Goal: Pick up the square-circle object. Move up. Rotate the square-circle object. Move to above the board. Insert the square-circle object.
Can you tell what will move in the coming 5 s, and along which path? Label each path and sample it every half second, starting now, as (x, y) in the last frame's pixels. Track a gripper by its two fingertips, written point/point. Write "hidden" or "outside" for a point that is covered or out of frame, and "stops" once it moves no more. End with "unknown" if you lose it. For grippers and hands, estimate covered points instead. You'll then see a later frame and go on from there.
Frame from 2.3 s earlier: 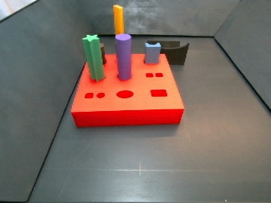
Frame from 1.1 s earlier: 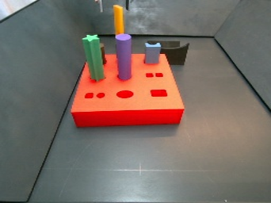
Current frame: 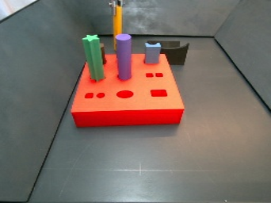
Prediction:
orange two-pronged square-circle peg: (118, 27) (118, 25) (119, 23) (119, 20) (119, 20) (118, 20) (118, 19) (117, 21) (118, 30) (118, 33) (117, 35)
gripper: (123, 14)/(113, 15) (123, 13)/(113, 15) (123, 10)/(113, 11) outside outside outside outside outside (125, 19)/(113, 19) (126, 23)/(113, 23) (126, 23)/(113, 23)

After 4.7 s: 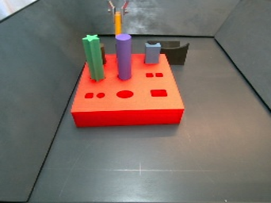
orange two-pronged square-circle peg: (119, 34) (116, 35) (118, 35) (118, 35) (117, 35) (117, 35) (117, 35) (117, 35) (117, 35) (119, 35) (119, 27)
gripper: (126, 23)/(113, 23) (131, 24)/(108, 23) (134, 7)/(105, 7) (133, 1)/outside (131, 2)/outside (127, 4)/outside (122, 4)/outside (118, 5)/outside (118, 20)/(119, 11) (119, 30)/(120, 26) (119, 14)/(120, 10)

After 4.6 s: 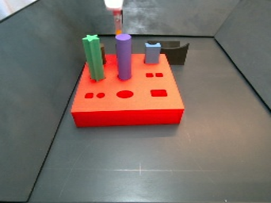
orange two-pronged square-circle peg: (119, 36) (119, 25) (118, 13) (120, 8) (125, 9) (131, 10) (129, 10) (121, 12) (105, 24) (95, 40) (92, 54)
gripper: (120, 29)/(120, 25) (119, 9)/(119, 6) outside outside outside outside outside outside (116, 3)/(92, 2) (106, 38)/(85, 39) (105, 49)/(84, 50)

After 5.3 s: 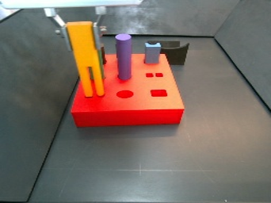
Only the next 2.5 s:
orange two-pronged square-circle peg: (85, 57) (82, 58) (90, 58) (82, 63) (82, 72) (85, 78)
gripper: (98, 49)/(77, 50) (95, 50)/(74, 51) (102, 49)/(82, 51) (93, 54)/(73, 55) (94, 65)/(74, 66) (97, 72)/(78, 72)

